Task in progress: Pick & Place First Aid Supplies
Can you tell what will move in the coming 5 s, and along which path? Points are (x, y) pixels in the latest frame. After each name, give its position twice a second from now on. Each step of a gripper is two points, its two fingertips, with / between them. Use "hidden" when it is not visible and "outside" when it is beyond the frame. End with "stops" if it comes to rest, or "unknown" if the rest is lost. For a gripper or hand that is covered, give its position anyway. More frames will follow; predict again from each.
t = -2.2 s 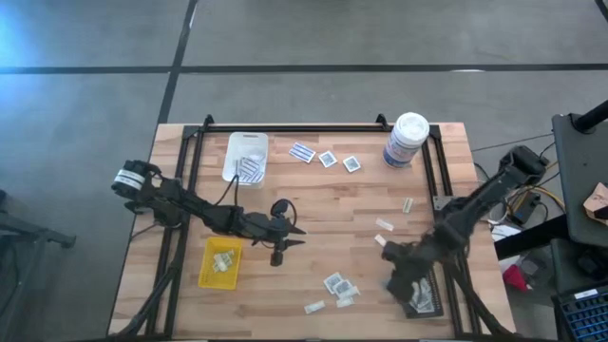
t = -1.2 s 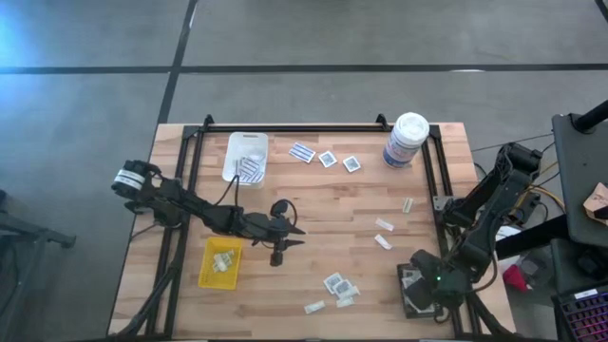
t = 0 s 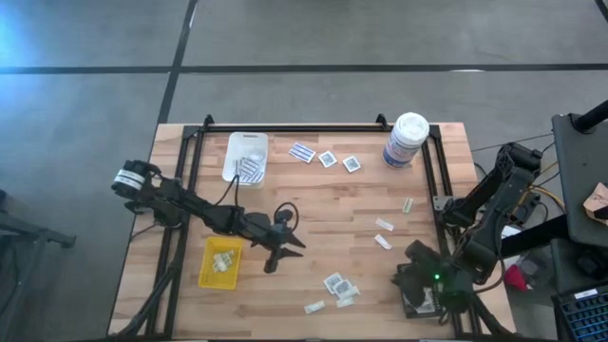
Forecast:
small wrapped bandage strip: (383, 241) hidden hidden hidden hidden hidden (384, 243) (385, 246) hidden hidden (344, 243)
robot's right gripper: (393, 282)/(396, 277) (369, 267)/(372, 262) (369, 235)/(373, 232) (386, 228)/(389, 225) (389, 227)/(391, 225) (384, 230)/(384, 230) (379, 239)/(379, 239) (377, 245)/(377, 245) (371, 249)/(371, 249) (351, 246)/(351, 245) (341, 241)/(341, 241)

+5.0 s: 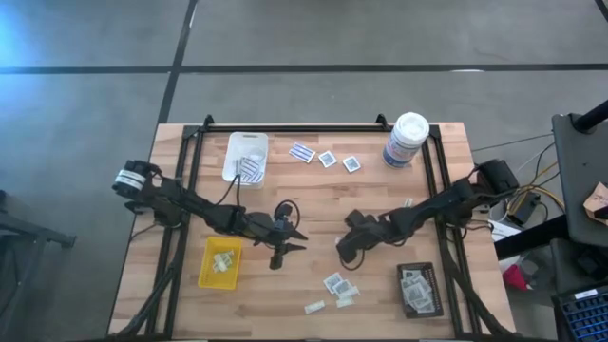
robot's left gripper: (307, 239)/(307, 246) (321, 242)/(320, 247) (335, 238)/(335, 240) (339, 241)/(339, 241) (336, 237)/(336, 237) (331, 239)/(331, 239) (330, 241)/(330, 241) (328, 242)/(328, 242) (326, 246)/(326, 246) stops
robot's right gripper: (341, 241)/(341, 241) (349, 239)/(349, 239) (353, 246)/(353, 246) (354, 248)/(354, 248) (353, 247)/(353, 246) (355, 259)/(354, 252) (346, 256)/(345, 250) (344, 251)/(343, 245) (345, 244)/(345, 239) (344, 238)/(344, 235) (344, 236)/(344, 236)

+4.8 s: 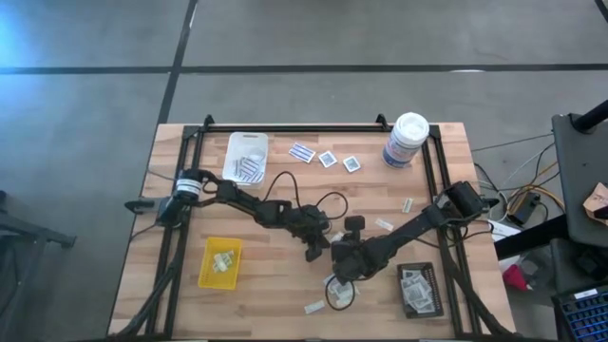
robot's left gripper: (325, 251)/(325, 252) (330, 245)/(330, 245) (328, 238)/(328, 238) (332, 239)/(332, 239) (328, 239)/(328, 239) (328, 239)/(328, 239) (327, 238)/(327, 238) (323, 233)/(323, 233) (320, 248)/(320, 248) (326, 252)/(326, 252) (329, 254)/(328, 256)
robot's right gripper: (344, 236)/(344, 236) (342, 237)/(342, 237) (338, 243)/(338, 243) (348, 238)/(347, 236) (340, 241)/(337, 236) (335, 235)/(334, 232) (334, 236)/(334, 236) (344, 235)/(344, 235) (354, 240)/(354, 240) (347, 260)/(347, 260) (342, 267)/(342, 267)

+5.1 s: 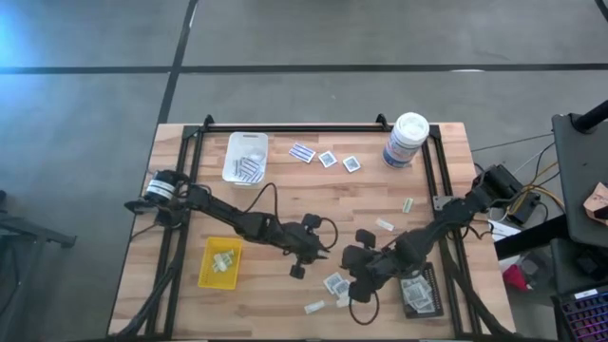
robot's left gripper: (329, 253)/(328, 257) (335, 251)/(333, 261) (338, 252)/(336, 260) (336, 257)/(336, 257) (336, 257)/(336, 257) (316, 250)/(316, 250) (273, 254)/(273, 254) (239, 262)/(239, 262) (223, 264)/(223, 264) (219, 263)/(220, 267) (224, 261)/(225, 267)
robot's right gripper: (342, 266)/(342, 266) (339, 260)/(339, 260) (338, 257)/(338, 257) (338, 257)/(338, 257) (337, 258)/(339, 254) (342, 258)/(344, 252) (342, 256)/(344, 251) (342, 254)/(343, 249) (336, 247)/(336, 243) stops

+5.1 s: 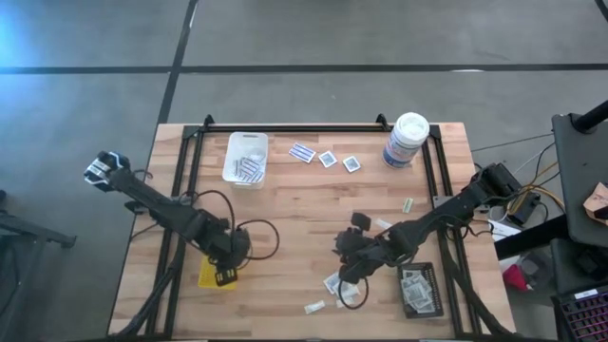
white square wipe packet: (343, 289) (343, 289) (343, 289) (343, 288) (341, 284) (334, 267) (327, 249) (323, 238) stops
robot's left gripper: (232, 258)/(233, 265) (283, 250)/(283, 257) (288, 255)/(287, 262) (290, 250)/(289, 257) (292, 238)/(292, 246) (289, 239)/(289, 246) (287, 232)/(287, 239) (301, 236)/(299, 244) (314, 240)/(312, 246) stops
robot's right gripper: (333, 249)/(335, 240) (338, 258)/(340, 252) (332, 279)/(333, 275) (335, 278)/(335, 278) (337, 274)/(337, 274) (329, 241)/(329, 241) (326, 237)/(326, 237) stops

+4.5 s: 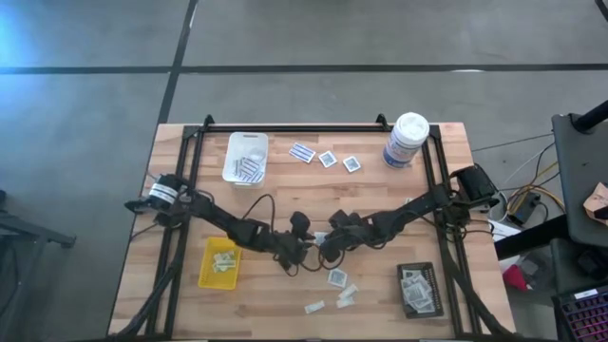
white square wipe packet: (323, 238) (322, 238) (321, 237) (321, 237) (321, 237) (321, 237) (321, 237) (321, 236) (322, 236) (336, 236) (366, 245)
robot's right gripper: (326, 238)/(326, 238) (324, 238)/(324, 238) (323, 239)/(323, 239) (327, 235)/(327, 235) (332, 232)/(332, 232) (330, 227)/(334, 225) (327, 232)/(332, 230) (324, 236)/(327, 234) (325, 235)/(325, 235) (335, 235)/(335, 235) (368, 243)/(368, 243)

